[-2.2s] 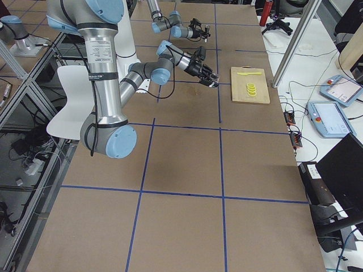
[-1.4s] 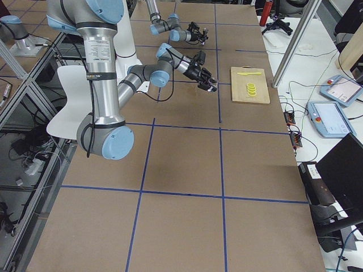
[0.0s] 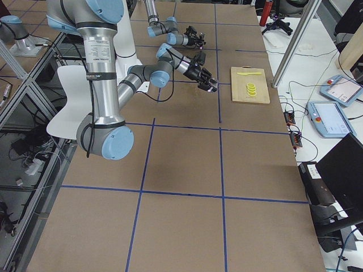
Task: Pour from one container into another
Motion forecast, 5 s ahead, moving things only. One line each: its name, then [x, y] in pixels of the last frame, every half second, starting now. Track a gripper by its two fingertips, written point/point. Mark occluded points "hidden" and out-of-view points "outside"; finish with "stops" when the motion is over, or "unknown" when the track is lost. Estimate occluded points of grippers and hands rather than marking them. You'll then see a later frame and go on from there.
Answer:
small clear glass cup: [213, 85] [213, 85] [212, 88] [209, 97] [205, 105] [200, 113] [193, 120] [189, 124] [187, 126] stops
robot's left gripper: [204, 42]/[205, 44] [203, 41]/[206, 44] [198, 39]/[203, 46] [192, 41]/[197, 47] [189, 39]/[193, 46] [186, 34]/[190, 41] [191, 25]/[194, 32] [198, 16]/[201, 24] [202, 12]/[204, 20] stops
robot's right gripper: [217, 85]/[216, 91] [217, 85]/[216, 91] [217, 86]/[216, 91] [216, 91]/[215, 97] [211, 105]/[209, 111] [204, 111]/[201, 118] [198, 119]/[195, 125] [194, 125]/[191, 131] [193, 125]/[190, 131] [191, 125]/[188, 131] [190, 123]/[186, 132]

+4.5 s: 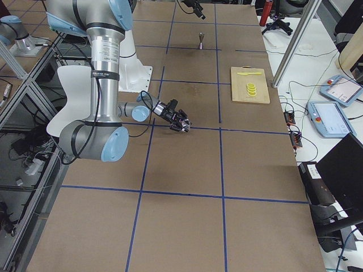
robot's left gripper: [202, 12]/[204, 20] [202, 11]/[205, 19] [203, 11]/[205, 19] [203, 11]/[205, 19] [204, 8]/[204, 17] [209, 1]/[207, 11] outside/[215, 3] outside outside outside outside
robot's right gripper: [191, 125]/[188, 131] [190, 124]/[187, 132] [188, 121]/[183, 132] [179, 118]/[175, 129] [173, 110]/[169, 119] [180, 106]/[178, 117] [191, 111]/[193, 123] [198, 125]/[203, 139] [194, 140]/[198, 158] [189, 145]/[192, 164] [189, 148]/[191, 168]

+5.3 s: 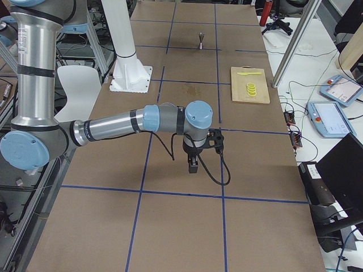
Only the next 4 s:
robot's right gripper: [189, 151]/[191, 170] [188, 157]/[189, 176] [186, 166]/[187, 186] [188, 174]/[188, 194] [190, 173]/[190, 194] [197, 172]/[195, 192] stops

